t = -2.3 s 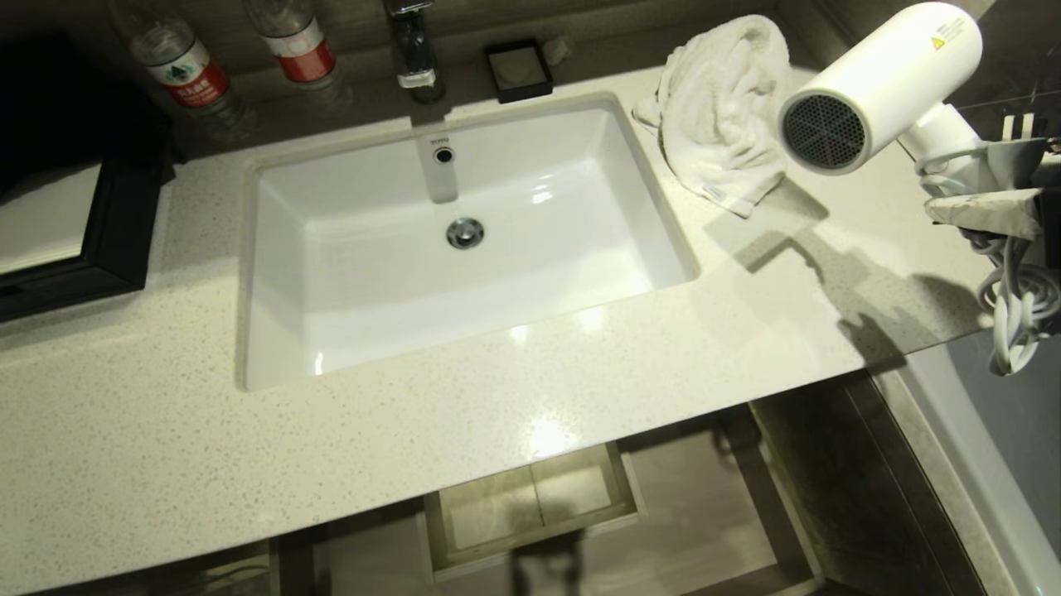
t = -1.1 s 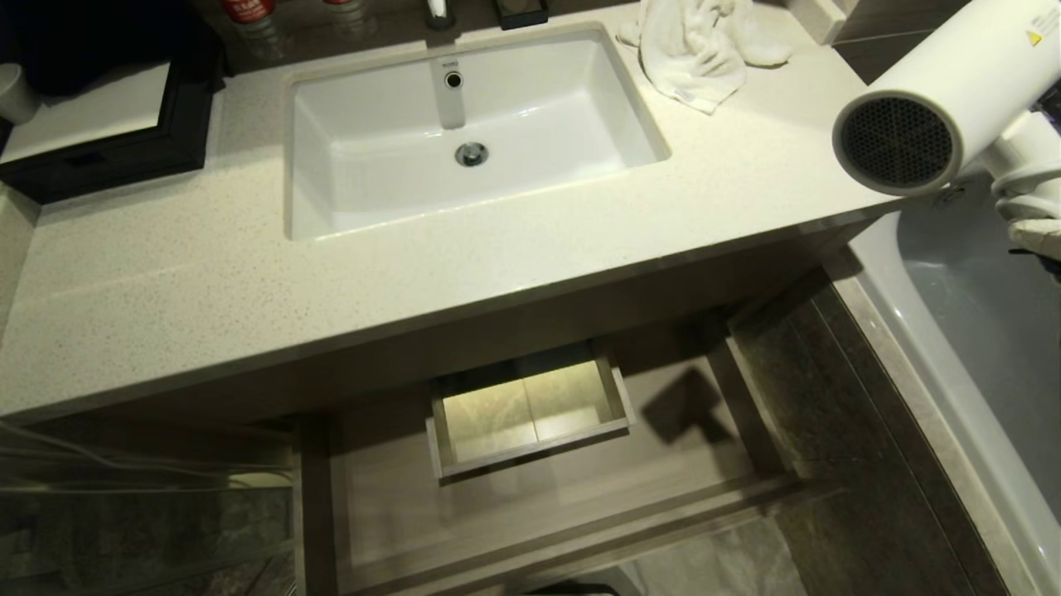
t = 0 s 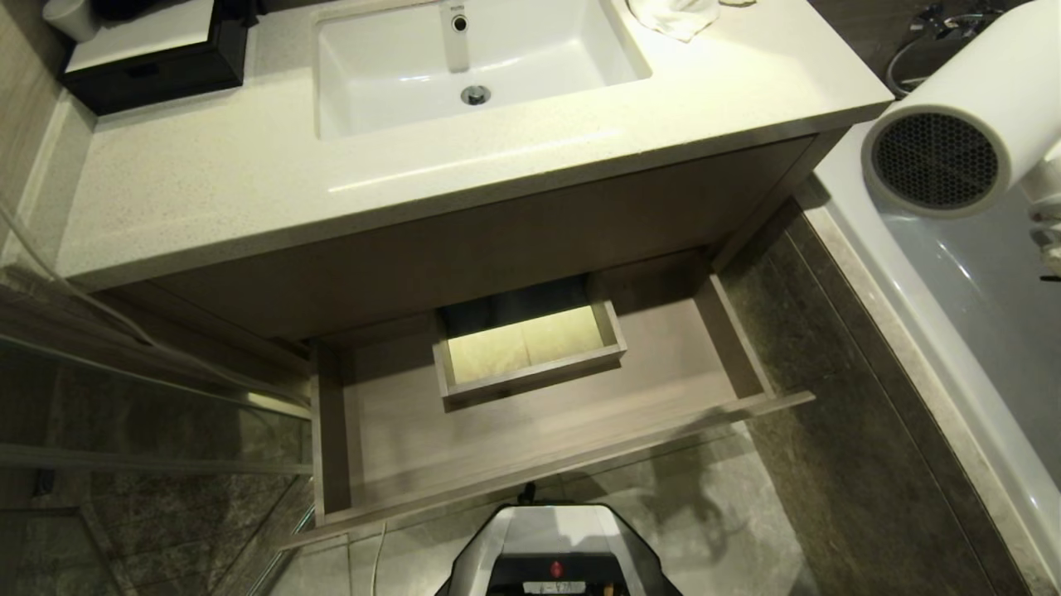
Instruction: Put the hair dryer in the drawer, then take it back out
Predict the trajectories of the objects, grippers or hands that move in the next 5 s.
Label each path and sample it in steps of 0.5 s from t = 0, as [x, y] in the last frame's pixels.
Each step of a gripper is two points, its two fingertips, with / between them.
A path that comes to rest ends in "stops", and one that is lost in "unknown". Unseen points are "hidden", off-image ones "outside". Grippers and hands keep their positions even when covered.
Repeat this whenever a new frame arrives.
white hair dryer: [995, 129] [1005, 156] [1015, 182] [1018, 210] [1018, 227] [1015, 244] [1010, 253] [1006, 256] [1004, 256] [998, 254] [992, 250]
wooden drawer: [537, 397] [536, 381] [535, 364] [535, 362] [535, 359] [534, 354] [533, 346] [529, 353] [525, 364] [522, 377] [519, 391]
robot's right gripper: [1048, 244]/outside outside outside outside outside outside outside outside [1055, 367]/outside [1044, 364]/outside [1035, 355]/outside

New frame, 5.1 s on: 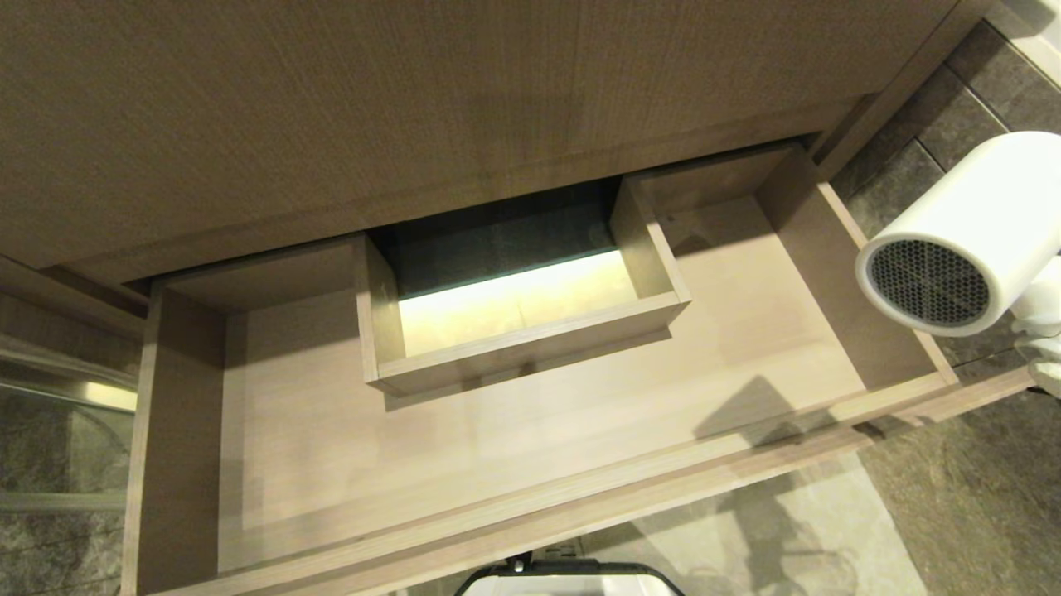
white hair dryer: [991, 250] [982, 227] [895, 224] [808, 231] [755, 238] [742, 246] [739, 257] stops
robot's right gripper: [1034, 355]/outside [1014, 320]/outside [905, 277]/[945, 259] [816, 252]/[848, 239] [759, 268]/[785, 256] [747, 271]/[773, 257] [745, 272]/[787, 250] [831, 249]/[877, 231] [985, 358]/[987, 357] outside [1047, 496]/[1050, 495]

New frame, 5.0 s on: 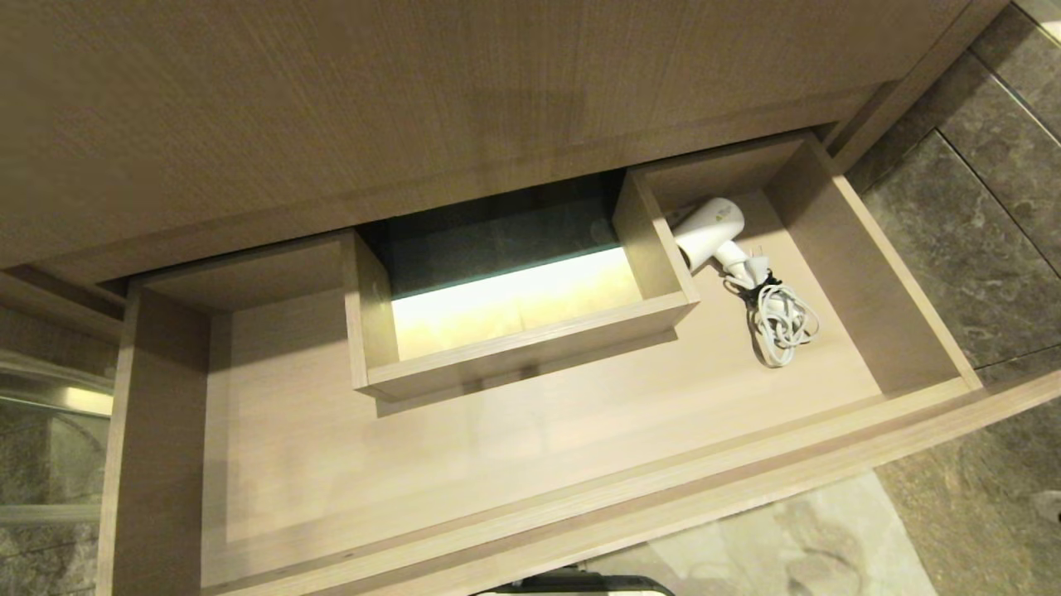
white hair dryer: [738, 260] [738, 260] [728, 242] [713, 212] hidden hidden hidden hidden hidden hidden hidden
wooden drawer: [517, 399] [517, 399] [513, 375] [497, 284] [474, 149] [473, 145] [473, 141] [472, 141] [470, 140] [397, 149] [360, 154]
robot's right gripper: [1047, 496]/[1050, 495] [1015, 449]/[1018, 448] [989, 399]/[992, 398] [940, 251]/[942, 250] [939, 294]/[941, 293] [975, 338]/[977, 337] outside outside outside stops

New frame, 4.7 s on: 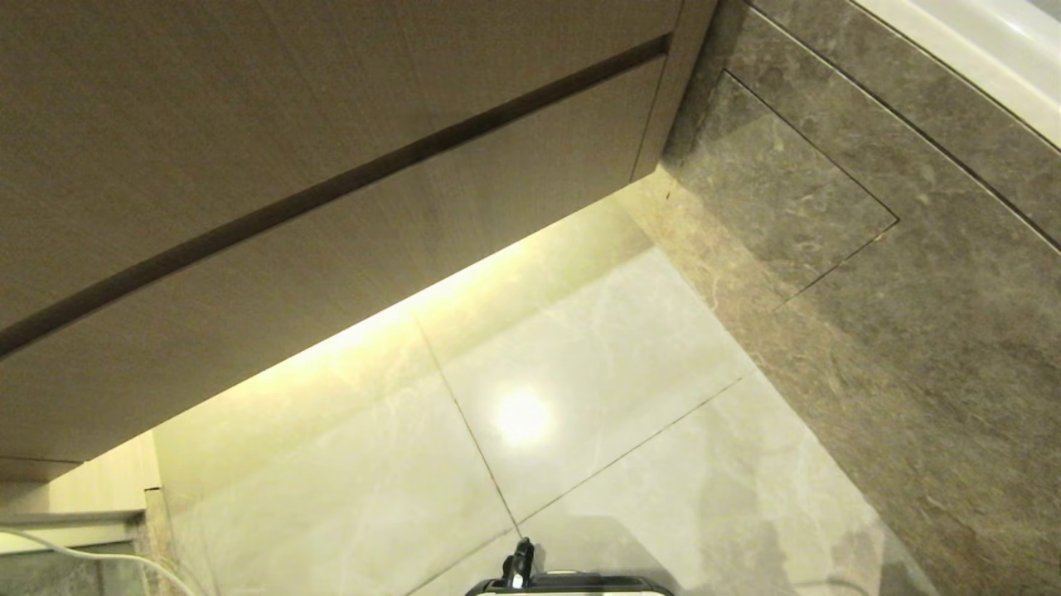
wooden drawer: [343, 157] [375, 151] [407, 145] [450, 138] [501, 131] [505, 129] [618, 132] stops
robot's right gripper: outside outside outside outside outside outside outside outside [1001, 356]/[1022, 336] [853, 304]/[878, 225] [801, 292]/[807, 202]

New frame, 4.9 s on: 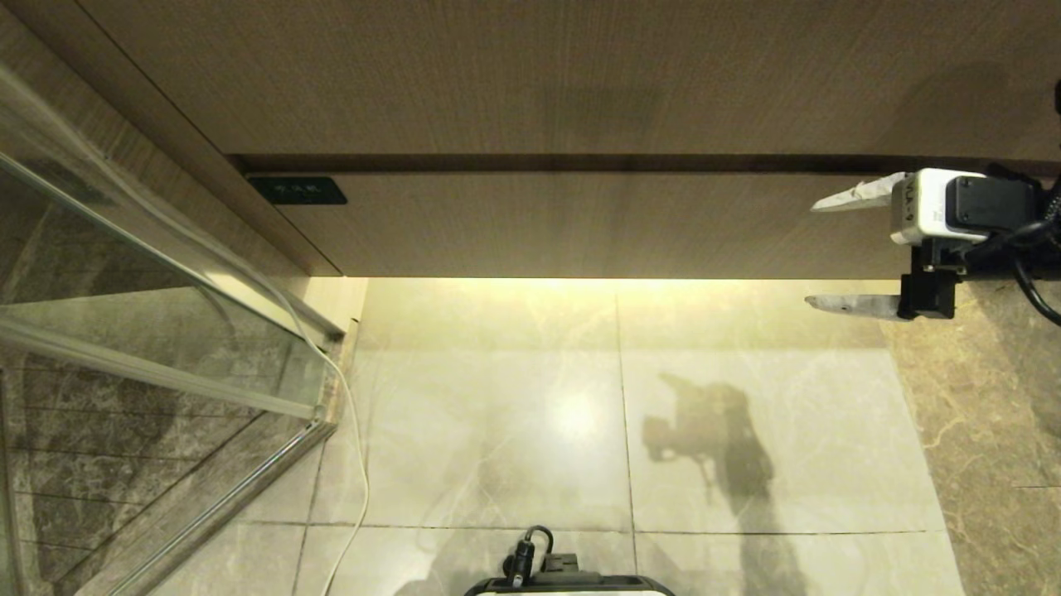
wooden drawer: [620, 136] [620, 136] [620, 136] [620, 136] [620, 136] [620, 136] [622, 149] [624, 165] [627, 180] [632, 233] [637, 283]
robot's right gripper: [806, 298]/[813, 207] [788, 280]/[796, 189] [776, 280]/[789, 186] [754, 265]/[782, 171] [738, 250]/[768, 160] [727, 245]/[757, 162] [721, 254]/[748, 175] [738, 291]/[763, 214] [750, 316]/[772, 241] [788, 358]/[812, 278] [850, 399]/[888, 313]

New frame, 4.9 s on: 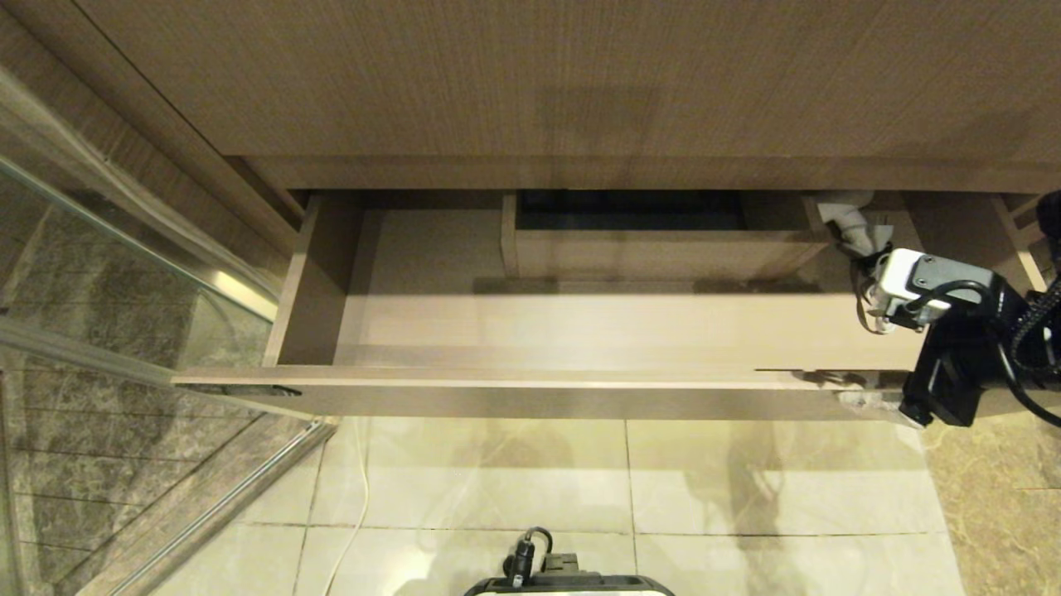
white hair dryer: [850, 225] [863, 255] [875, 284] [885, 308] stops
wooden drawer: [637, 278] [640, 313] [644, 348] [647, 376] stops
robot's right gripper: [839, 391]/[875, 307] [964, 522]/[1004, 407] [1055, 541]/outside outside [983, 279]/[984, 278] [932, 310]/[958, 290] [894, 321]/[935, 291] [879, 329]/[925, 296] [864, 335]/[910, 302] [866, 329]/[888, 313] [874, 329]/[893, 315]

